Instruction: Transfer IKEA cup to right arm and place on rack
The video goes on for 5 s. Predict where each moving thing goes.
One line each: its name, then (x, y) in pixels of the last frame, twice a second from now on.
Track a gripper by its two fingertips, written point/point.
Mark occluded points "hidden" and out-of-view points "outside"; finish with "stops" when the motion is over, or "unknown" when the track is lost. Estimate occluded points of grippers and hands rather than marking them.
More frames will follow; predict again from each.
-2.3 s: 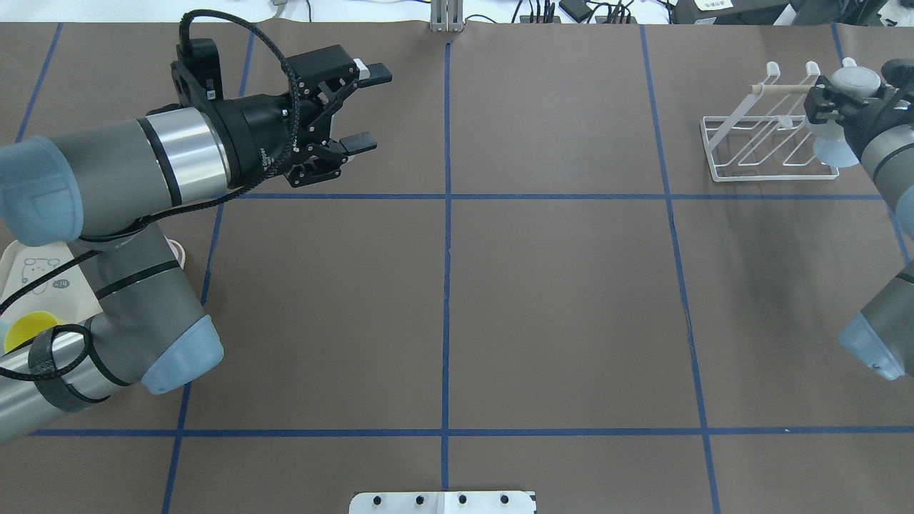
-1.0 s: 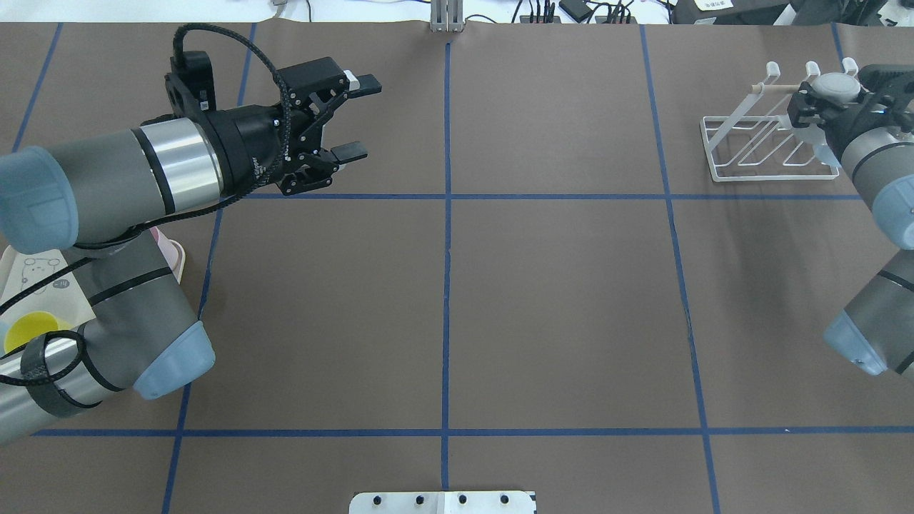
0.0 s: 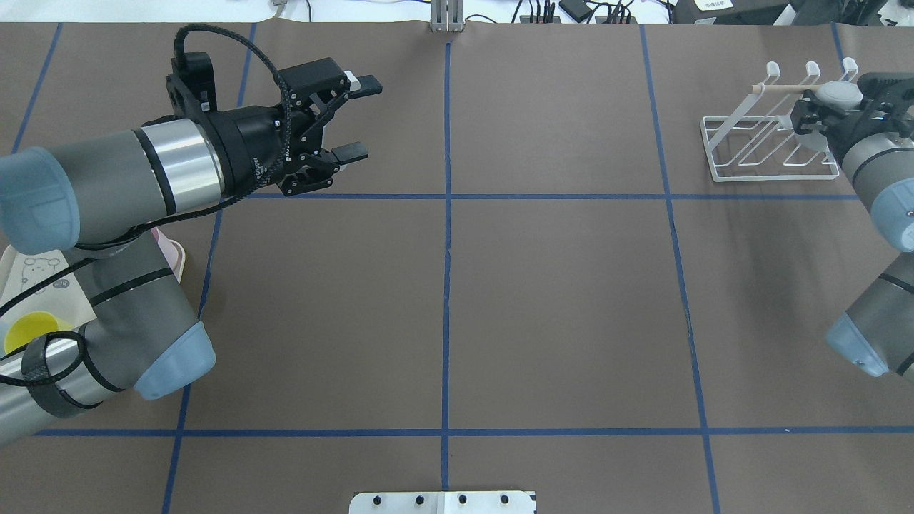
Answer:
grey cup: (825, 119) (818, 135) stops
robot's left gripper: (364, 146)/(376, 87) (363, 146)/(376, 88) (362, 145)/(375, 86) (297, 127)/(313, 70) (161, 114)/(187, 77) (82, 128)/(126, 114) (50, 160)/(106, 162) (65, 205)/(119, 210) (95, 232)/(142, 239) (103, 237)/(140, 243) (108, 240)/(135, 245)
robot's right gripper: (807, 95)/(852, 96) (808, 100)/(867, 100) (802, 93)/(864, 94) (810, 74)/(870, 76) (792, 63)/(846, 71) (736, 37)/(779, 69) (675, 33)/(711, 80) (645, 47)/(679, 95) (639, 51)/(673, 98) stops

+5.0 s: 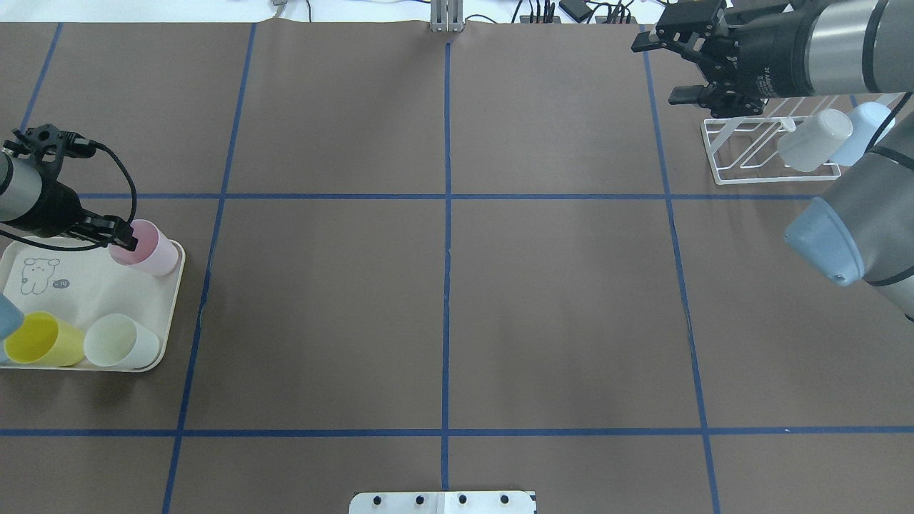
pink cup: (144, 247) (144, 247) (133, 225) (120, 199) (191, 133) (259, 92) (302, 76) (326, 59) (371, 57) (400, 65) (424, 75)
robot's left gripper: (108, 240)/(136, 244) (117, 243)/(127, 245) (119, 242)/(120, 242) (90, 203)/(92, 203) (161, 134)/(162, 134) (240, 112)/(241, 111) (296, 105)/(296, 104) (307, 90)/(307, 89) (370, 92)/(370, 91) (393, 100)/(392, 98) (424, 113)/(423, 111)
robot's right gripper: (635, 47)/(668, 95) (635, 47)/(668, 95) (634, 46)/(668, 94) (633, 45)/(667, 93) (633, 39)/(667, 88) (626, 39)/(659, 87) (580, 50)/(610, 101) (528, 52)/(548, 111) (482, 40)/(500, 106) (472, 40)/(490, 106) (468, 46)/(487, 111)

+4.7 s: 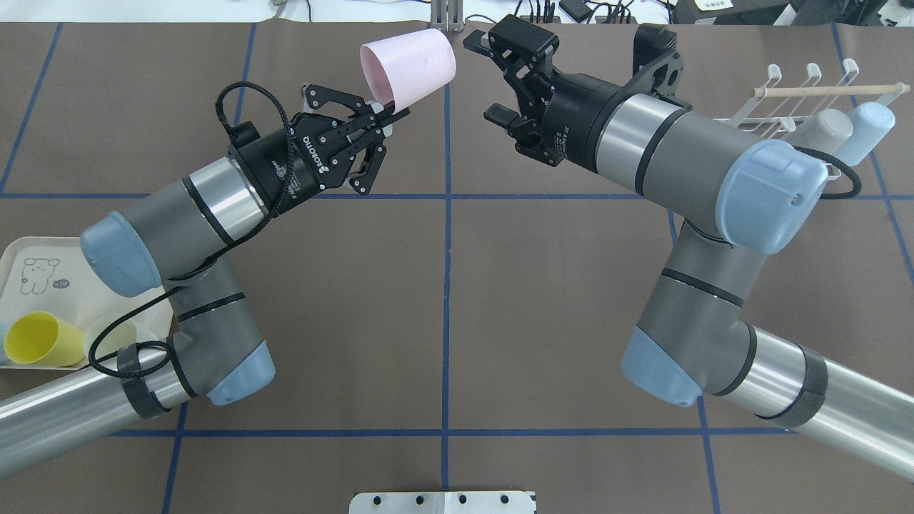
pink cup: (407, 69) (433, 79) (449, 87) (456, 92) (464, 98) (467, 101) (464, 101) (467, 99) (512, 46) (618, 34) (764, 40)
robot's left gripper: (405, 105)/(404, 103) (431, 114)/(430, 112) (445, 124)/(444, 123) (452, 127)/(451, 125) (463, 134)/(462, 132) (465, 137)/(465, 135) (470, 149)/(460, 122) (464, 176)/(437, 104) (433, 180)/(408, 110) (377, 200)/(360, 139) (348, 211)/(354, 158)
robot's right gripper: (470, 43)/(489, 108) (467, 49)/(486, 113) (464, 53)/(483, 117) (463, 54)/(482, 118) (463, 54)/(482, 118) (463, 54)/(482, 116) (462, 58)/(475, 106) (465, 56)/(476, 104) outside/(522, 50) outside/(629, 33) (752, 14)/(795, 28)

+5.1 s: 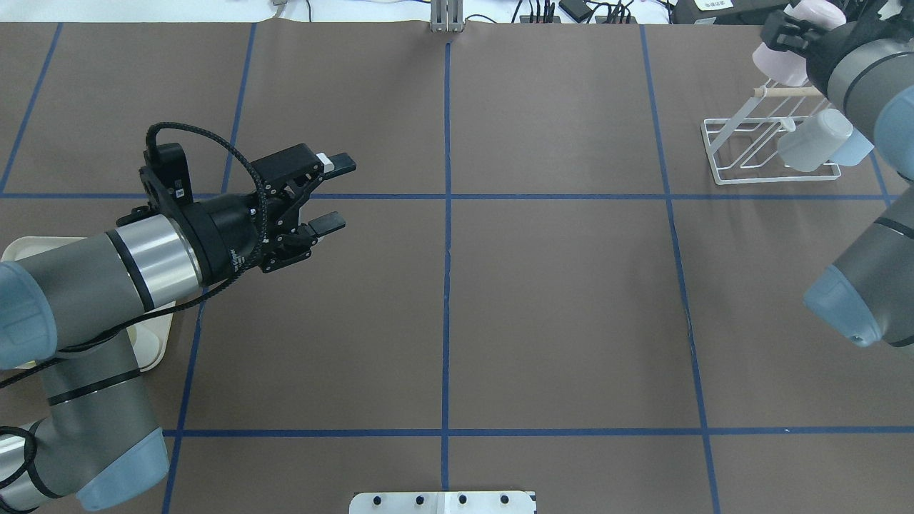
pink cup: (795, 41) (807, 72) (805, 94) (798, 107) (791, 115) (784, 124) (774, 135) (766, 144) (767, 143) hidden (768, 141)
robot's left gripper: (342, 214)/(351, 162) (330, 218)/(342, 169) (330, 220)/(342, 171) (330, 221)/(342, 172) (330, 221)/(342, 172) (330, 221)/(342, 172) (323, 218)/(337, 169) (233, 202)/(266, 168) (73, 214)/(121, 208) outside/(33, 272) outside
robot's right gripper: (773, 19)/(820, 30) (785, 53)/(835, 58) (788, 77)/(836, 80) (781, 89)/(829, 91) (776, 99)/(823, 101) (768, 102)/(825, 105) (758, 97)/(822, 99) (739, 98)/(804, 99) (693, 128)/(754, 132) (643, 147)/(698, 159) (619, 159)/(673, 173)

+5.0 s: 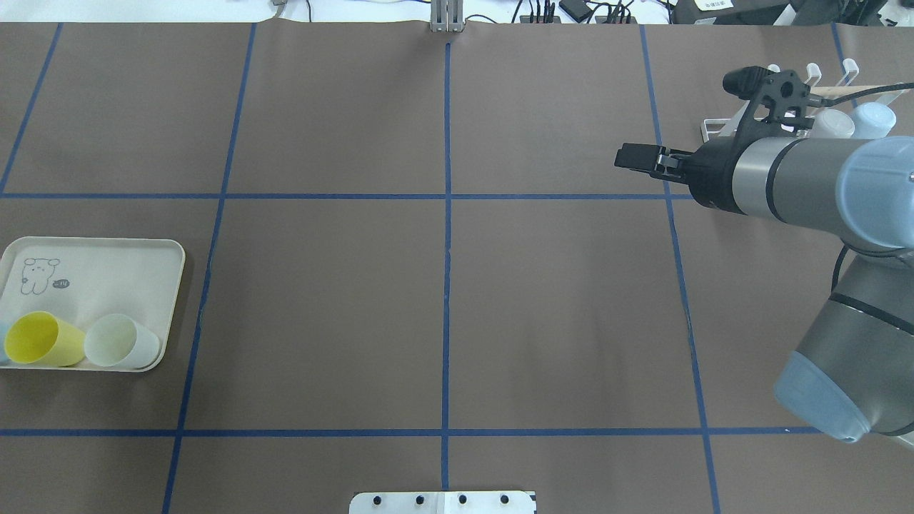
light blue cup: (0, 340) (0, 340) (0, 340) (0, 340) (0, 340) (0, 339) (0, 336) (11, 317) (65, 240) (120, 162) (177, 89)
robot's left gripper: outside outside outside outside outside outside outside outside outside outside (160, 104)/(161, 103)
robot's right gripper: (620, 159)/(673, 172) (613, 163)/(667, 176) (611, 165)/(665, 177) (611, 166)/(665, 178) (611, 166)/(665, 178) (610, 165)/(664, 179) (610, 166)/(663, 179) (609, 165)/(663, 178) (607, 163)/(661, 177) (605, 162)/(658, 178) (587, 152)/(639, 170)

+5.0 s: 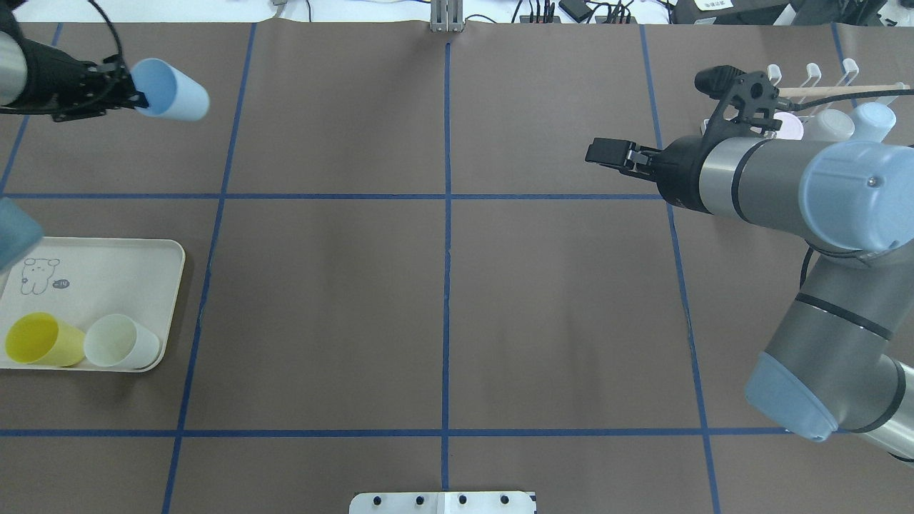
light blue cup: (170, 90) (261, 81) (351, 72) (390, 70) (422, 80) (439, 92) (450, 103) (459, 109) stops
robot's left gripper: (145, 102)/(146, 102) (307, 108)/(308, 107) (358, 104)/(358, 102) (379, 105)/(379, 103) (422, 119)/(421, 117) (438, 127)/(438, 126) (445, 136)/(445, 134) (455, 143)/(455, 141) (460, 150)/(460, 148) (460, 152)/(459, 149) (463, 180)/(443, 126)
robot's right gripper: (590, 154)/(642, 171) (521, 107)/(567, 143) (480, 85)/(511, 135) (473, 71)/(497, 127) (462, 67)/(478, 125) (463, 75)/(475, 130) (466, 71)/(475, 128) (467, 69)/(476, 126) (467, 70)/(475, 127) (466, 73)/(471, 117) (473, 66)/(475, 109)

